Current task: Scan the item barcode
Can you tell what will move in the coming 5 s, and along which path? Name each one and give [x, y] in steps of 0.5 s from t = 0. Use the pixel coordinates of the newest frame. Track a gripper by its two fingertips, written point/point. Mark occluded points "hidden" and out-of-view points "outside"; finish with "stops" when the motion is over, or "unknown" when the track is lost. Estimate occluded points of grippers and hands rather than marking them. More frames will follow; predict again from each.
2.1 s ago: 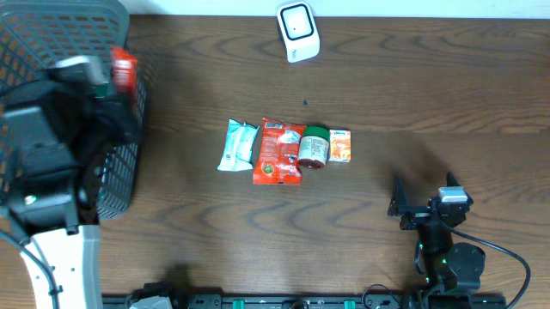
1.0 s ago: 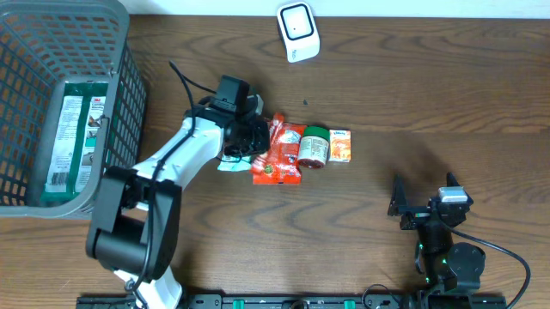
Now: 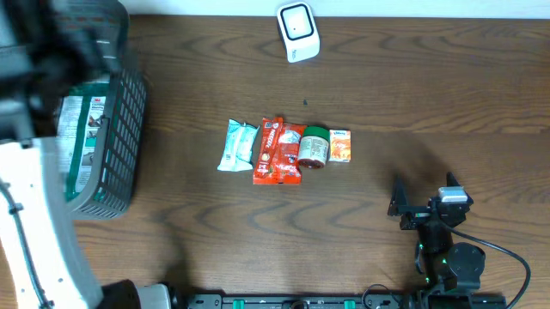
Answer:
red coffee stick sachet: [268, 149] [268, 149] [268, 149] [268, 149] [268, 149] [268, 149] [268, 149] [268, 149] [266, 149] [259, 151] [257, 151]
green 3M gloves packet: [76, 142] [76, 142] [76, 142] [75, 140] [73, 135] [59, 116] [145, 109] [232, 129] [238, 144] [227, 147] [225, 148]
robot's left gripper: [39, 60]/[93, 44] [35, 105]/[80, 92] [70, 136]/[108, 124] [82, 142]/[111, 133] [89, 133]/[91, 132] outside [151, 97]/[154, 96] [242, 142]/[244, 142] [233, 137]/[262, 135] [188, 87]/[227, 80] [85, 99]/[127, 78]

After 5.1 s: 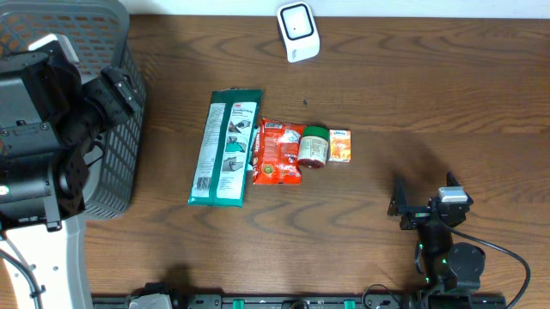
robot's right gripper: [398, 176]/[445, 174] [398, 176]/[445, 174] [398, 176]/[445, 174] [401, 172]/[449, 170] [398, 171]/[446, 167] [406, 123]/[457, 118] [394, 101]/[413, 101] [358, 125]/[369, 125] [357, 129]/[365, 131] [351, 131]/[359, 133] [346, 139]/[353, 141]

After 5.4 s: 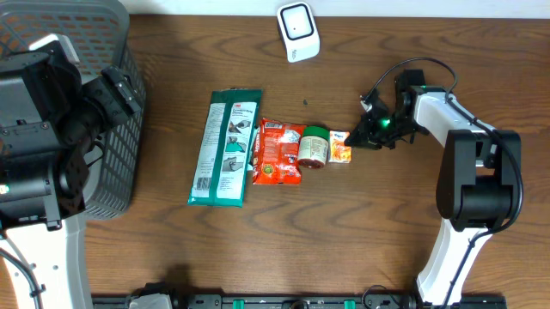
small orange tissue pack: [340, 147] [372, 129] hidden [390, 133] [389, 133] [388, 132] [388, 131] [388, 131] [384, 130] [381, 138] [382, 139]
robot's right gripper: [347, 143]/[347, 143] [380, 123]/[380, 123] [372, 129]/[374, 128] [395, 110]/[416, 116] [403, 129]/[412, 138] [389, 133]/[395, 140] [389, 135]/[396, 142] [391, 134]/[398, 141] [387, 134]/[390, 136] stops

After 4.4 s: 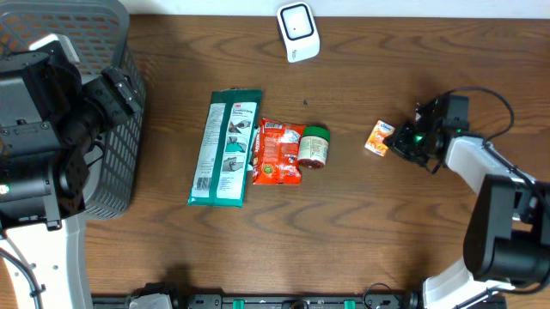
small orange tissue pack: [381, 138] [382, 139] hidden hidden hidden hidden [367, 148] stops
robot's right gripper: [387, 141]/[387, 141] [391, 136]/[391, 136] [372, 141]/[372, 141] [366, 147]/[368, 145] [355, 153]/[371, 146] [353, 147]/[371, 139] [350, 132]/[385, 125] [350, 141]/[378, 139] [354, 144]/[372, 143] [355, 145]/[373, 143] [361, 149]/[371, 148]

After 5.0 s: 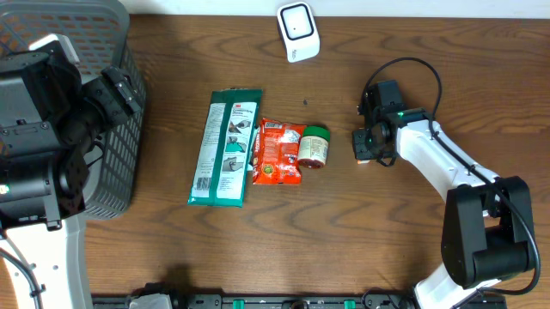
robot's right gripper: [361, 149]/[371, 148] [366, 144]/[371, 144] [374, 141]/[378, 141] [383, 139]/[385, 139] [385, 139]/[387, 139] [387, 138]/[389, 137] [365, 146]/[378, 142] [352, 145]/[376, 140] [365, 135]/[387, 135] [362, 141]/[374, 140] [362, 144]/[373, 143]

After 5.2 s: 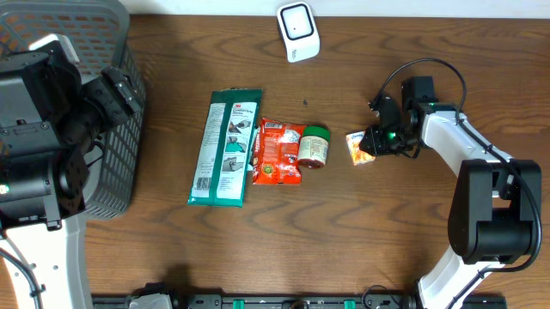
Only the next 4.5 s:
small orange tissue pack: [360, 148] [359, 148] [369, 128] [374, 68] hidden hidden [302, 18] [302, 18] hidden [440, 69]
robot's right gripper: [361, 146]/[371, 146] [362, 147]/[369, 146] [367, 140]/[367, 140] [394, 64]/[394, 64] [348, 10]/[348, 10] [310, 1]/[310, 1] [302, 21]/[302, 21] [306, 23]/[306, 23] [386, 12]/[386, 12] [454, 78]/[454, 78]

